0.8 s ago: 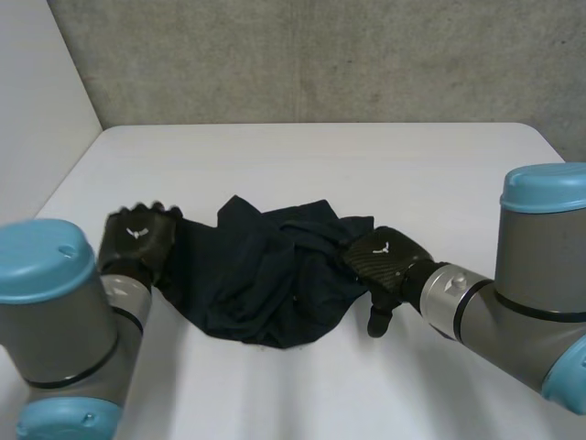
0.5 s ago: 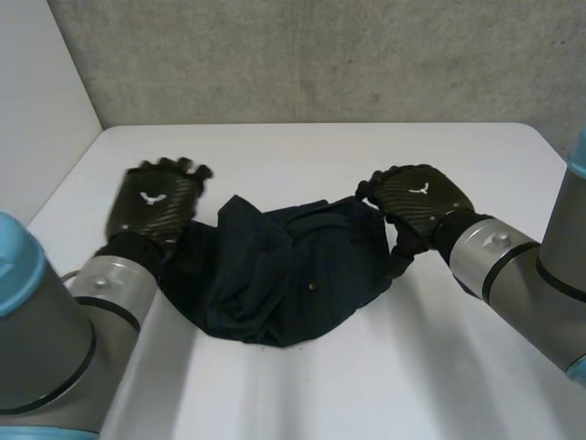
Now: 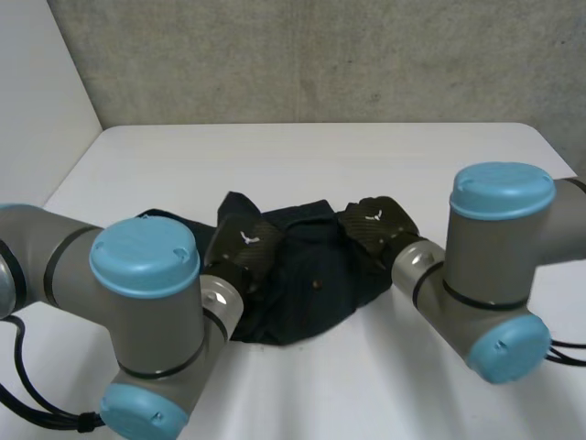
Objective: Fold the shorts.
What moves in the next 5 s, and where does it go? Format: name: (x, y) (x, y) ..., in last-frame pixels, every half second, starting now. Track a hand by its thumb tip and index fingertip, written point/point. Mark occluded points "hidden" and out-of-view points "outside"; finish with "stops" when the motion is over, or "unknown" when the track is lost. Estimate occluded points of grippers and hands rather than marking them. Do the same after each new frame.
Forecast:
dark navy shorts: (267, 266) (268, 104) (277, 251) (278, 280) (274, 267) (282, 108) (271, 189) (263, 201) (264, 179) (284, 195) (309, 237)
left robot hand: (262, 255)/(270, 229) (124, 31)/(125, 11) (150, 296)/(157, 236) (179, 266)/(192, 179) (189, 220)/(198, 189) (111, 43)/(115, 40) (135, 189)/(136, 177) (139, 157)/(146, 134) (102, 114)/(105, 92) (116, 124)/(118, 107) (179, 165)/(183, 152)
right robot hand: (356, 254)/(342, 227) (382, 18)/(368, 0) (418, 291)/(380, 238) (410, 308)/(383, 233) (385, 282)/(370, 243) (406, 56)/(395, 50) (381, 199)/(366, 170) (381, 230)/(346, 161) (394, 172)/(363, 119) (392, 149)/(370, 119) (376, 175)/(359, 153)

